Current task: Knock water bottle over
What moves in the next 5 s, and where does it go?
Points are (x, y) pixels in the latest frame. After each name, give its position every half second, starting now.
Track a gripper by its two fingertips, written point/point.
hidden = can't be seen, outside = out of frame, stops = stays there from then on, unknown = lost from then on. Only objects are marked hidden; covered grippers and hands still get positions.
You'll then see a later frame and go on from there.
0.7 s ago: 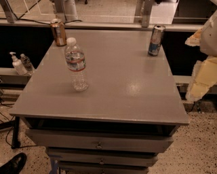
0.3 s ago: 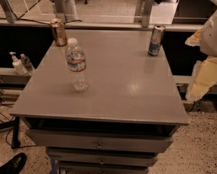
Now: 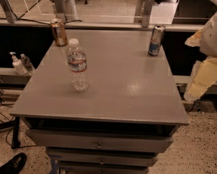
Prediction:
clear plastic water bottle: (78, 66) (77, 66) (77, 66) (77, 66) (77, 66) (77, 66) (73, 67) (78, 65) (88, 59) (99, 56) (106, 60)
robot gripper with yellow fingers: (189, 99)/(186, 43) (160, 99)/(166, 48) (128, 95)/(141, 49) (98, 90)/(116, 47) (75, 89)/(97, 47) (64, 84)/(87, 46) (61, 72)/(75, 51) (69, 68)/(78, 51) (80, 62)/(85, 49) (92, 60)/(95, 48) (100, 66)/(102, 53)

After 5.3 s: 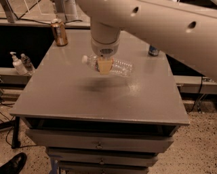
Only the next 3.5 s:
clear plastic water bottle: (109, 66) (112, 71) (113, 74) (113, 75) (115, 80) (119, 85) (118, 84) (116, 83)
robot gripper with yellow fingers: (105, 74)/(105, 60) (108, 80)/(107, 66) (109, 84)/(108, 69) (109, 86)/(107, 71) (111, 93)/(107, 68) (114, 99)/(107, 65) (119, 96)/(116, 62) (125, 92)/(125, 58)

